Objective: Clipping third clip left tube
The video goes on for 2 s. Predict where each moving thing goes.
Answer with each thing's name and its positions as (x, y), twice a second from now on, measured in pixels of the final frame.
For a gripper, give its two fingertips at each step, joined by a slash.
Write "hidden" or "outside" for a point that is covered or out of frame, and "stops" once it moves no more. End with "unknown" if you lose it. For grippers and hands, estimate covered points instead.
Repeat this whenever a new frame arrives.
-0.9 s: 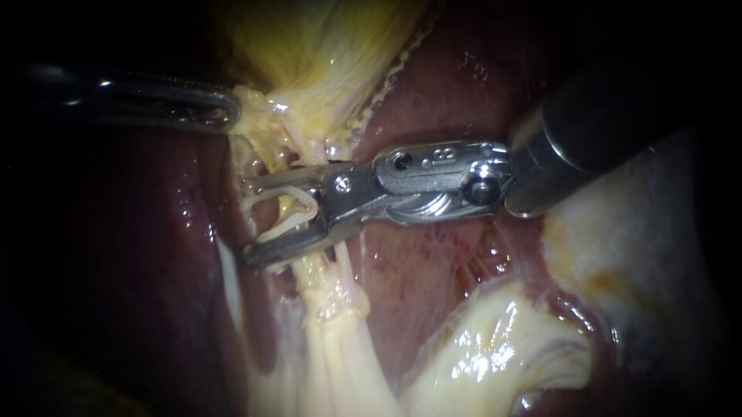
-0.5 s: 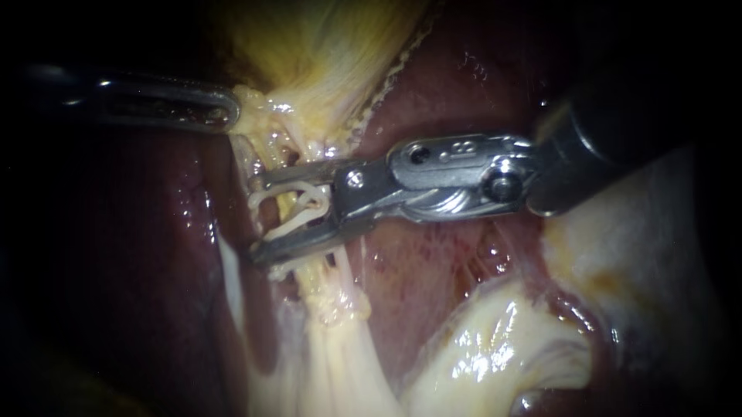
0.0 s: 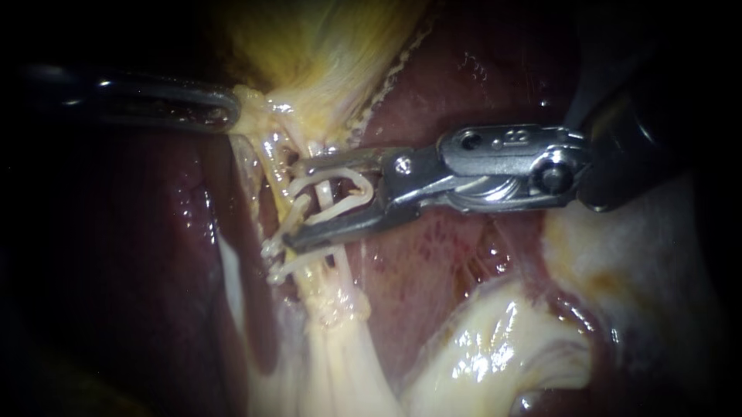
white surgical clip: (330, 196) (329, 192) (292, 189) (263, 189) (261, 185)
right gripper: (292, 167)/(285, 242) (293, 163)/(288, 231) (256, 164)/(252, 220) (225, 168)/(215, 217) (221, 164)/(212, 207)

